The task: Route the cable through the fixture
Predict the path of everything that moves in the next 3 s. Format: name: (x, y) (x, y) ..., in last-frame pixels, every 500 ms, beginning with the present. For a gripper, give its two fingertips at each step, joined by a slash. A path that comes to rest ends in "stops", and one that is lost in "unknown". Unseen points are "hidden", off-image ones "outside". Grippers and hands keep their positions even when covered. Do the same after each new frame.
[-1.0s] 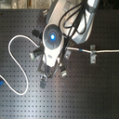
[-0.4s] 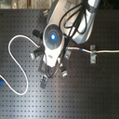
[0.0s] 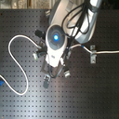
robot's right gripper: (58, 48)/(59, 46) (63, 48)/(64, 47) (65, 47)/(66, 46) (62, 46)/(63, 45) (61, 45)/(62, 44) (61, 48)/(61, 47) (62, 51)/(63, 50)

